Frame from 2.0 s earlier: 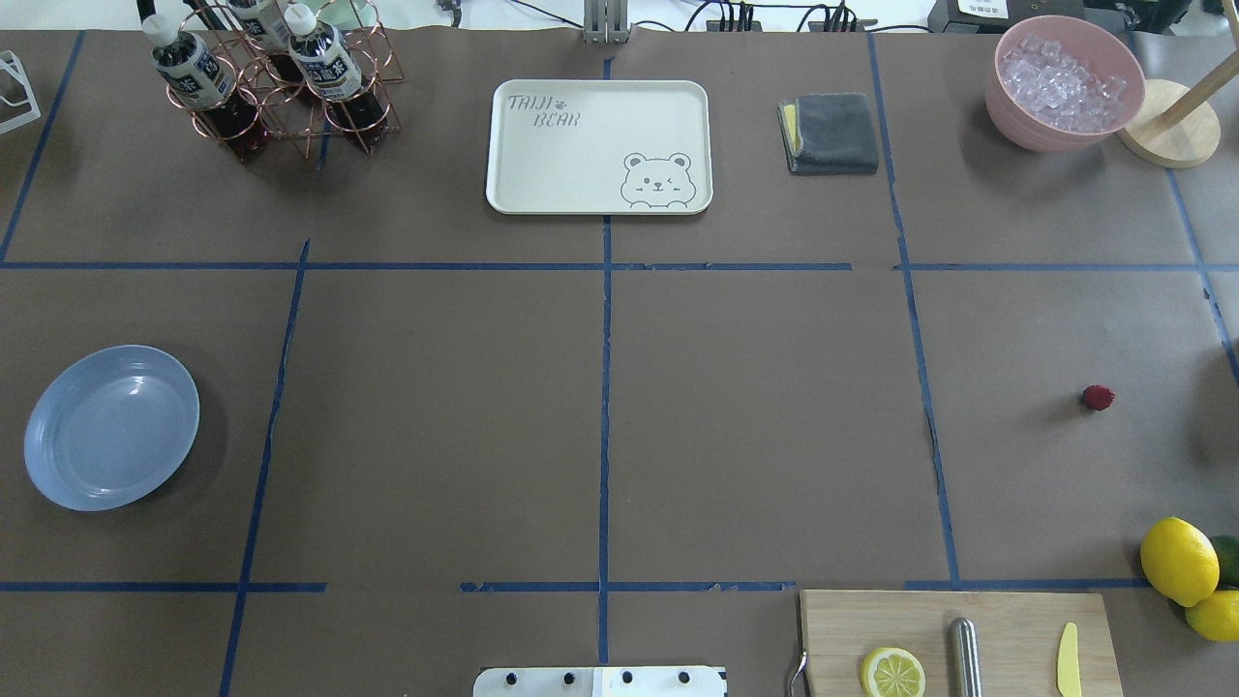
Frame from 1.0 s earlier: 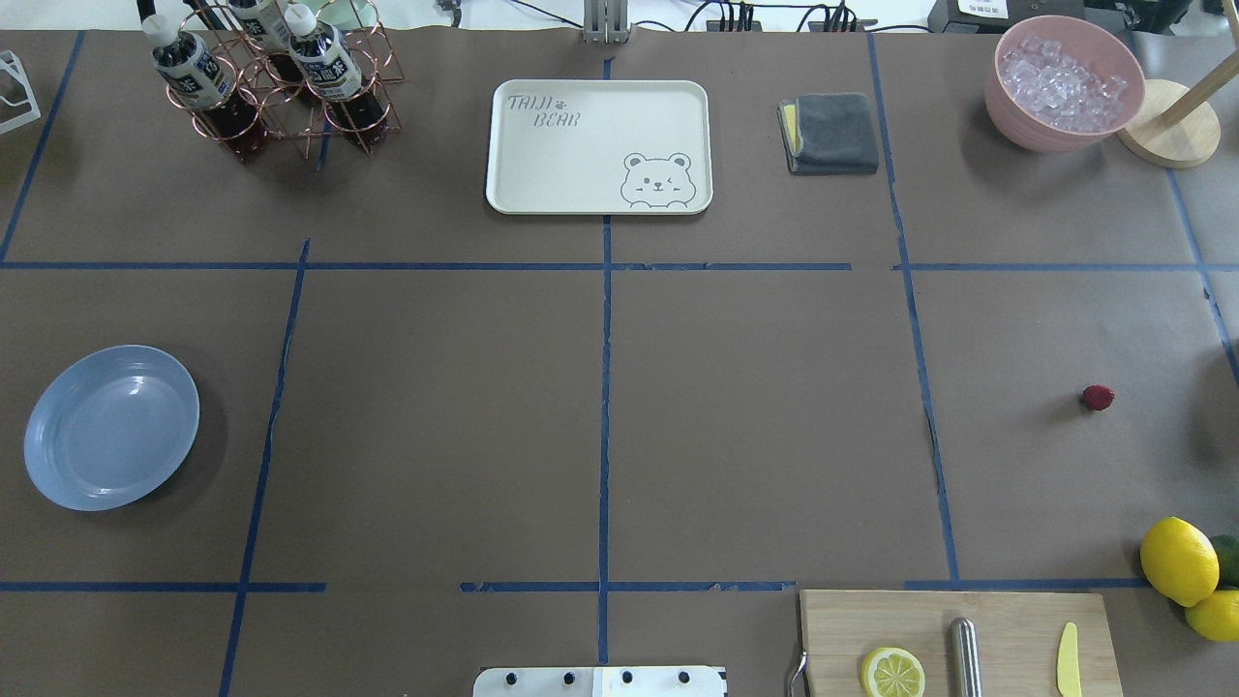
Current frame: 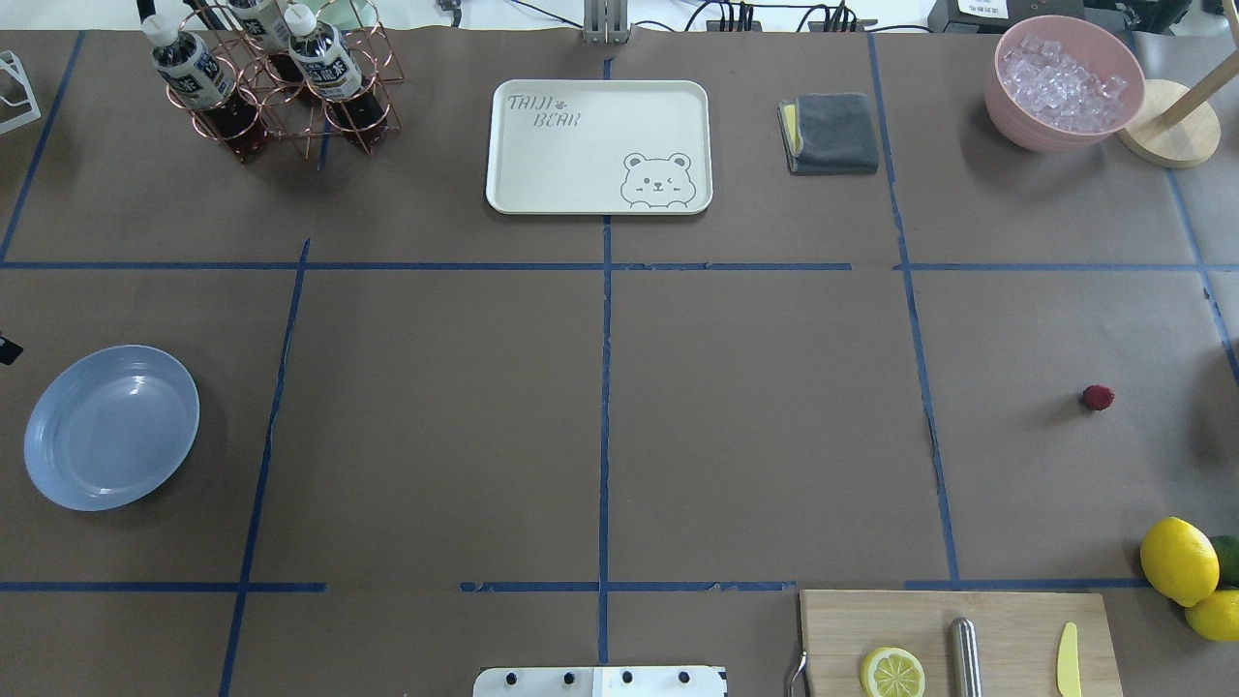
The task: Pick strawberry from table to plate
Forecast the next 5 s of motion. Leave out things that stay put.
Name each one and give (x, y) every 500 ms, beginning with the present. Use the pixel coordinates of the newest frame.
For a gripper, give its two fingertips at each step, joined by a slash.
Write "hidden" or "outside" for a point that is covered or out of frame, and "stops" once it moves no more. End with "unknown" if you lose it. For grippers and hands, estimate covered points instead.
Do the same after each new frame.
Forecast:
blue plate: (112, 428) (112, 428) (112, 428) (130, 414) (225, 370) (418, 316) (571, 327) (599, 343) (614, 371) stops
robot's left gripper: outside/(14, 357) (10, 366)/(52, 392) (34, 379)/(71, 404) (60, 392)/(62, 394) (117, 341)/(119, 341) (359, 325)/(362, 325) (480, 342)/(482, 342) (517, 364)/(519, 363) (535, 384)/(537, 384) (524, 384)/(552, 378) (514, 363)/(558, 353)
robot's right gripper: outside outside outside outside outside outside outside outside outside (1151, 297)/(1213, 292) (1071, 343)/(1136, 344)

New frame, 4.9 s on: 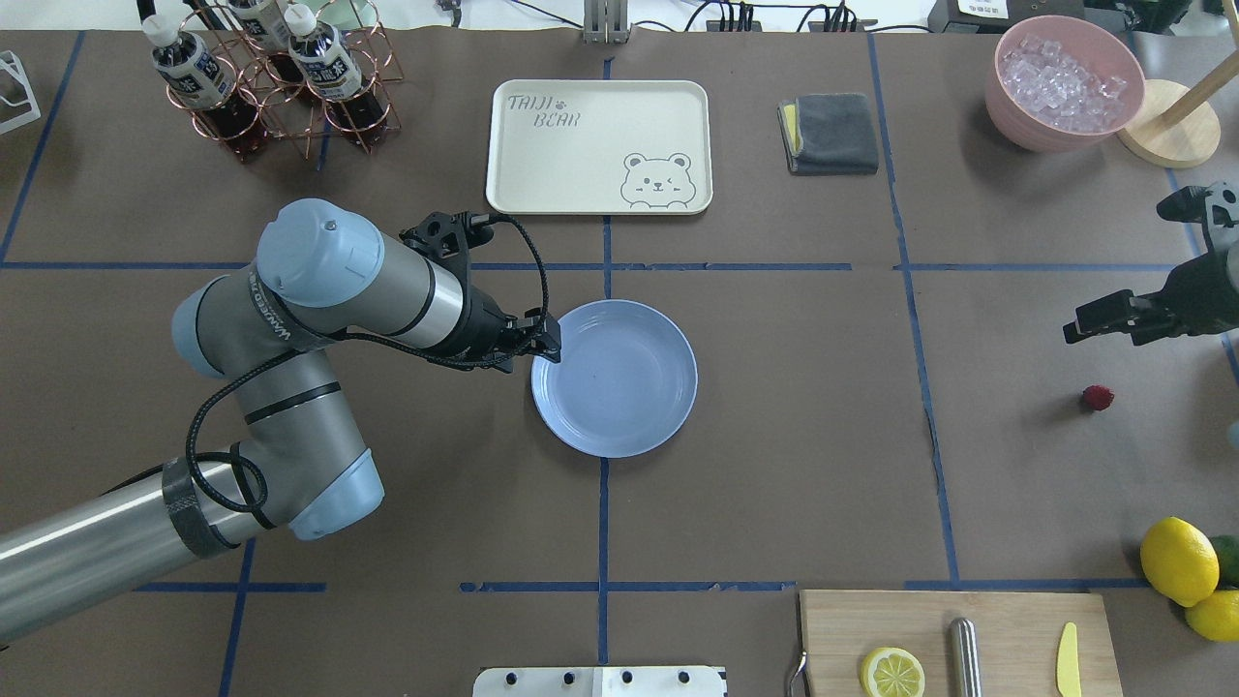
red strawberry: (1096, 397) (1096, 397) (1096, 397) (1087, 397) (962, 362) (783, 359) (648, 399) (620, 397) (614, 390) (616, 385) hidden
robot's left gripper: (514, 365)/(558, 356) (512, 358)/(556, 349) (509, 358)/(553, 349) (503, 358)/(547, 348) (403, 322)/(447, 312) (238, 302)/(282, 308) (110, 285)/(156, 303) (95, 287)/(145, 307) stops
robot's right gripper: (1076, 332)/(1140, 333) (1074, 375)/(1139, 376) (1079, 388)/(1130, 389) (1078, 390)/(1101, 391) (968, 353)/(991, 359) (766, 346)/(788, 357) (639, 388)/(663, 398) (616, 387)/(640, 395) (609, 380)/(632, 388) stops

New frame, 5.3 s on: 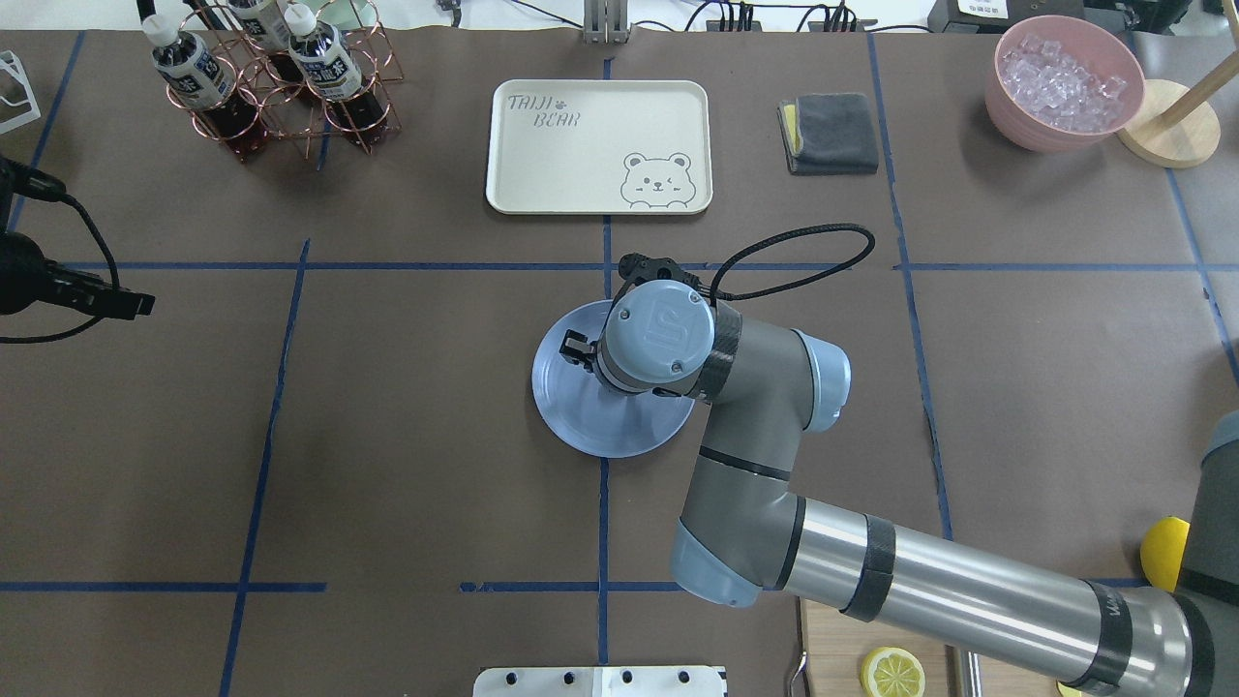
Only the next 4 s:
robot's left gripper: (99, 285)/(151, 306) (99, 284)/(152, 305) (84, 283)/(136, 303) outside outside outside outside outside outside
robot's right gripper: (599, 368)/(637, 382) (590, 330)/(660, 357) (773, 241)/(847, 281) (1089, 237)/(1168, 257) outside outside outside stops

